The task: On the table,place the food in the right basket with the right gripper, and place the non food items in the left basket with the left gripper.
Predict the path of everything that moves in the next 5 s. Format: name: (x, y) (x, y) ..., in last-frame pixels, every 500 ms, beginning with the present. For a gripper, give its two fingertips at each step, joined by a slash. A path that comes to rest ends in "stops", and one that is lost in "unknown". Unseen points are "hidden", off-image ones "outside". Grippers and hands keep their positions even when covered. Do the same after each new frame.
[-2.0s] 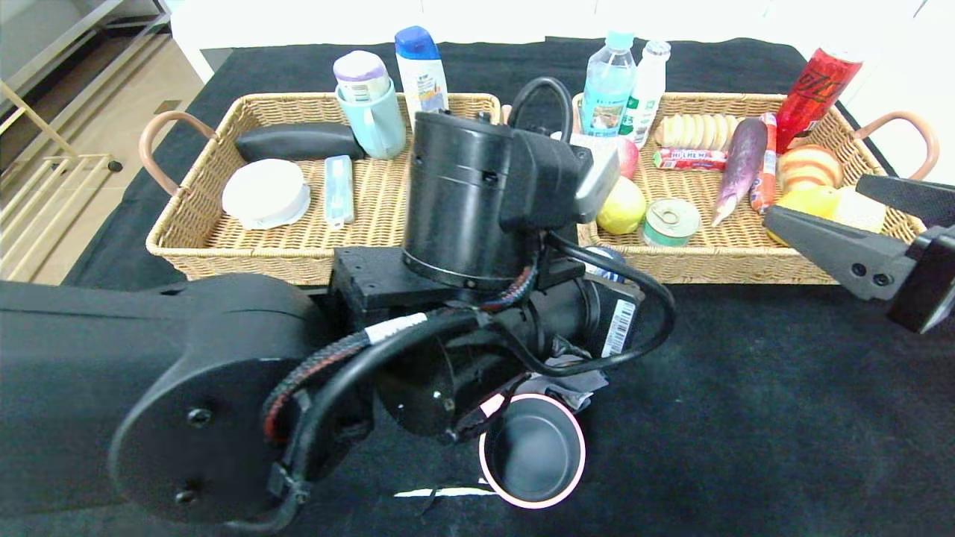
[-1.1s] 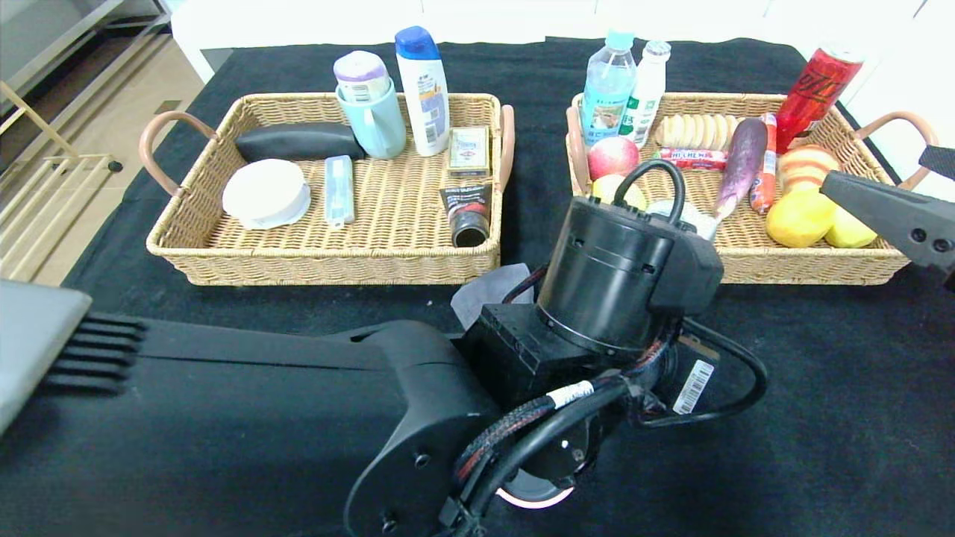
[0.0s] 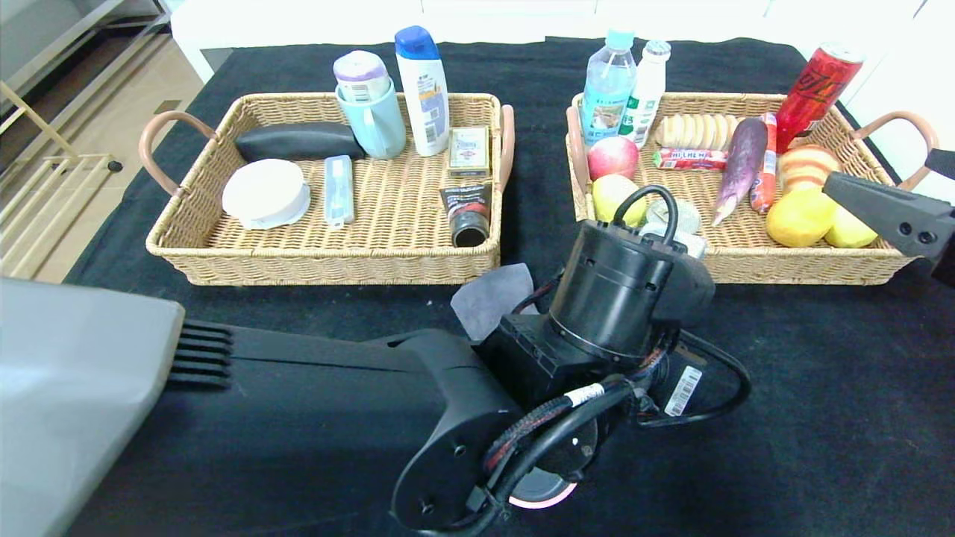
robot's left gripper: (632, 324)/(677, 346) (619, 317)/(691, 353) (608, 297)/(696, 340) (532, 263)/(623, 299) (471, 262)/(562, 287) (443, 279)/(530, 288) (450, 296)/(533, 306) (457, 307)/(538, 317) (464, 313)/(539, 323) (492, 321)/(516, 324) (499, 323)/(509, 324)
robot's right gripper: (832, 185)/(931, 163) (831, 187)/(929, 164) (830, 186)/(928, 163) (825, 192)/(922, 168) (806, 205)/(901, 179) (798, 212)/(891, 185) (794, 214)/(887, 187) stops

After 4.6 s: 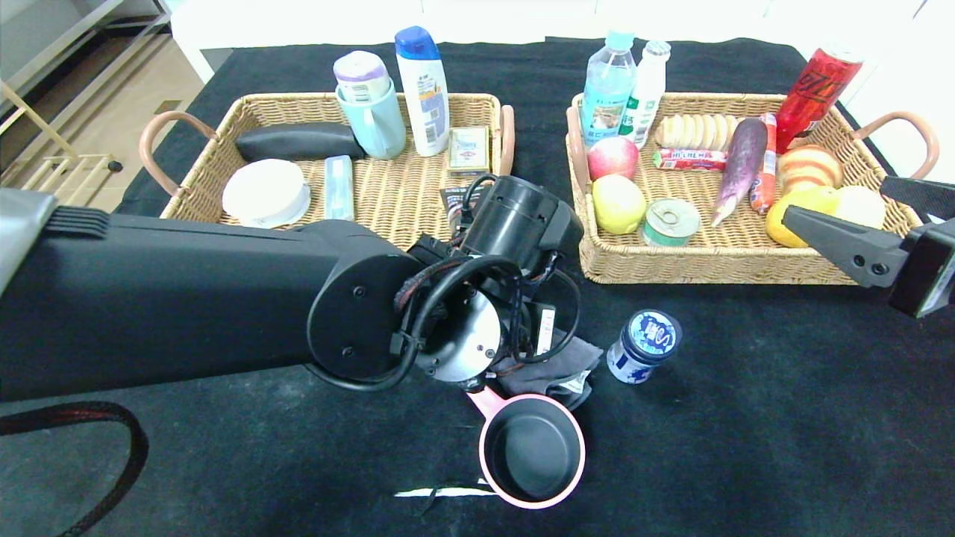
gray cloth: (528, 337) (528, 337) (525, 320) (520, 299) (478, 234) (442, 182) (428, 181) (414, 181) (404, 180) stops
robot's left gripper: (499, 322)/(509, 323) (499, 323)/(509, 325) (500, 322)/(510, 324) (489, 279)/(500, 280) (456, 222)/(468, 222) (400, 152)/(411, 151) (375, 119)/(385, 118) (363, 133)/(397, 129) (351, 138)/(411, 132) (350, 163)/(428, 161) (360, 267)/(452, 286)
robot's right gripper: (792, 216)/(885, 189) (789, 219)/(882, 191) (788, 219)/(880, 192) (787, 221)/(880, 193) (785, 224)/(877, 195) (780, 227)/(872, 198) (776, 230)/(867, 201) (775, 231)/(865, 202) (774, 232)/(865, 203) (767, 238)/(857, 207) (763, 243)/(852, 211)

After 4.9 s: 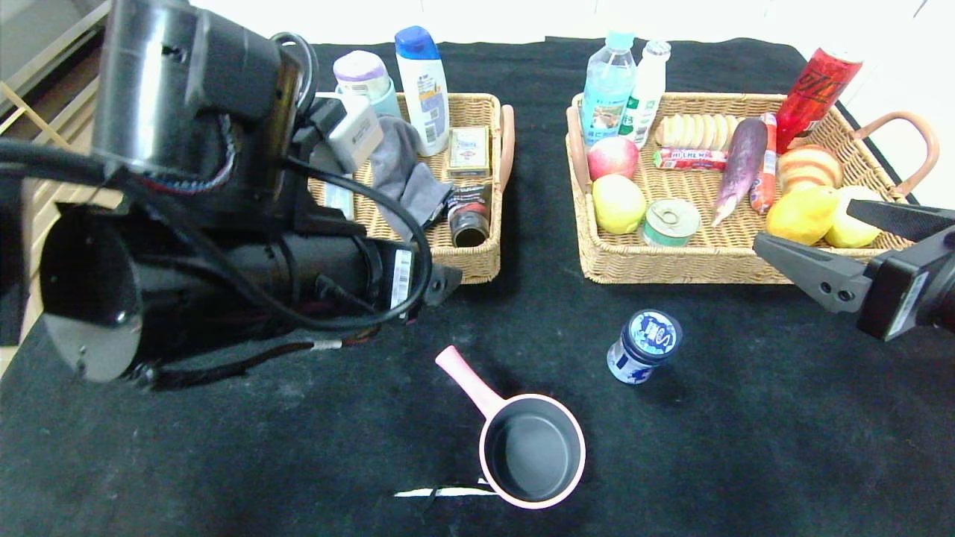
small pink saucepan: (522, 440) (522, 440) (522, 440) (522, 440) (522, 440) (522, 440) (520, 446) (517, 450) (516, 446) (503, 423) (460, 346)
robot's left gripper: (360, 248)/(451, 261) (370, 359)/(461, 405) (406, 395)/(499, 453) (423, 413)/(522, 454) (437, 408)/(534, 440) (441, 412)/(535, 443) (466, 424)/(513, 440) (485, 431)/(493, 434) (485, 430)/(493, 433) (481, 415)/(488, 418) (435, 359)/(443, 360)
robot's right gripper: (763, 242)/(852, 211) (755, 249)/(843, 216) (748, 255)/(834, 222) (747, 254)/(836, 222) (751, 251)/(840, 219) (751, 251)/(840, 219) (749, 253)/(838, 220) (749, 253)/(838, 221) (748, 255)/(836, 222) (746, 256)/(835, 223) (742, 262)/(829, 227)

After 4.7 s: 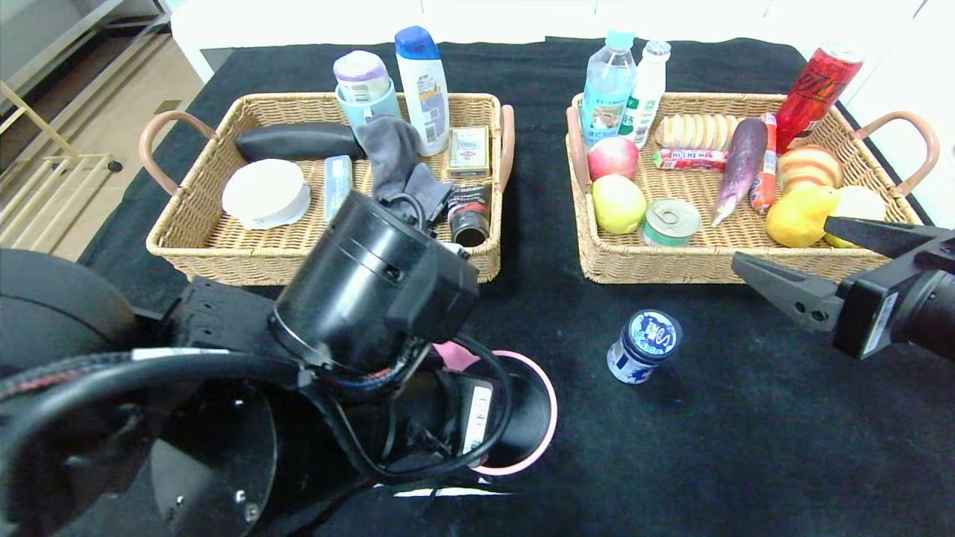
small pink saucepan: (489, 403) (436, 298) (421, 207) (410, 182) (408, 168) (405, 165) (403, 184) stops
robot's left gripper: (462, 393)/(470, 395) (410, 304)/(418, 305) (393, 217)/(400, 217) (389, 174)/(395, 174) (383, 163)/(389, 163) (387, 160)/(393, 160) (370, 165)/(412, 161) (347, 181)/(412, 179) (355, 241)/(425, 260) (362, 276)/(427, 322) (363, 311)/(424, 367)
robot's right gripper: (743, 261)/(830, 227) (741, 263)/(828, 228) (738, 265)/(825, 230) (740, 264)/(827, 229) (740, 264)/(827, 228) (739, 264)/(827, 229) (737, 267)/(823, 231) (735, 269)/(822, 233) (735, 269)/(821, 231) (705, 299)/(787, 254) (689, 314)/(769, 267)

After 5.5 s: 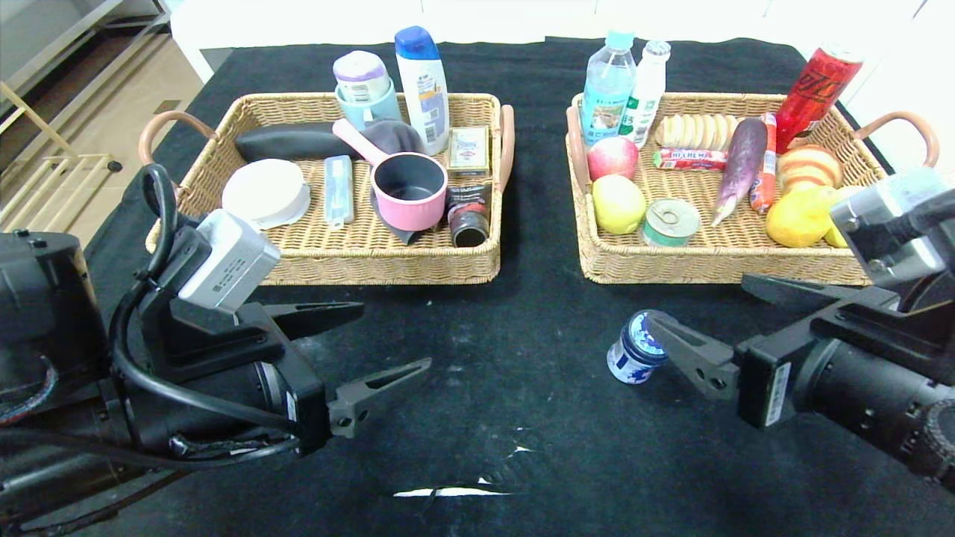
blue gum bottle: (645, 348) (645, 348) (645, 348) (645, 348) (645, 347) (646, 344) (649, 341) (660, 329) (695, 266) (741, 195) (732, 166)
robot's right gripper: (658, 324)/(749, 283) (614, 311)/(713, 294) (603, 334)/(694, 315) (597, 346)/(685, 326) (613, 344)/(667, 332) (619, 344)/(662, 333) (618, 346)/(661, 335) (629, 332)/(674, 322) (659, 275)/(705, 259) (705, 201)/(750, 190) (708, 166)/(750, 159)

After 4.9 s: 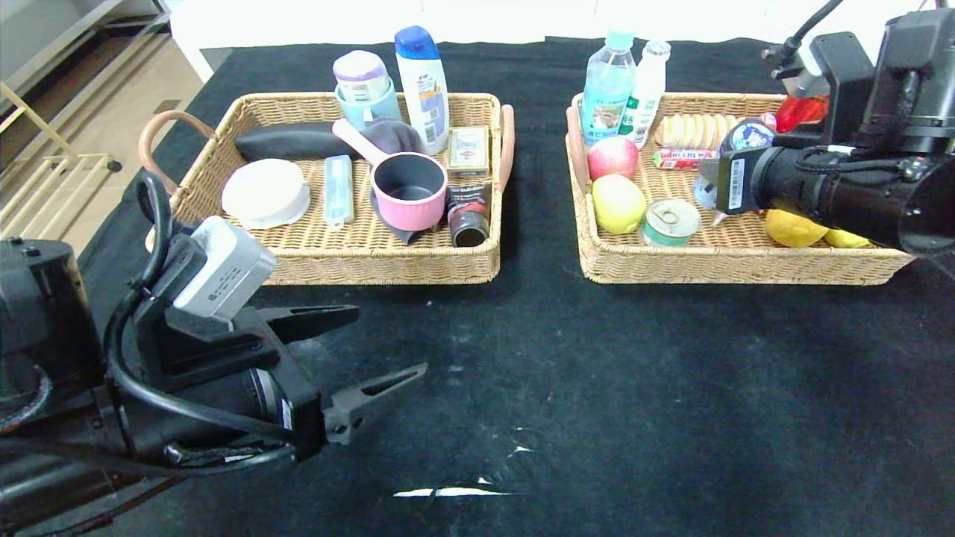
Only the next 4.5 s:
blue gum bottle: (734, 166) (716, 170) (713, 172) (701, 182) stops
robot's left gripper: (357, 316)/(419, 375) (354, 310)/(417, 368) (353, 309)/(416, 367) (354, 310)/(416, 369) (354, 311)/(416, 371) (352, 310)/(416, 371) (258, 284)/(346, 326) (8, 367)/(122, 422) outside outside
robot's right gripper: (710, 169)/(753, 162) (692, 167)/(731, 162) (692, 167)/(730, 164) (685, 165)/(745, 161) (696, 185)/(771, 177) (740, 239)/(819, 220) (870, 324)/(952, 291) outside outside outside

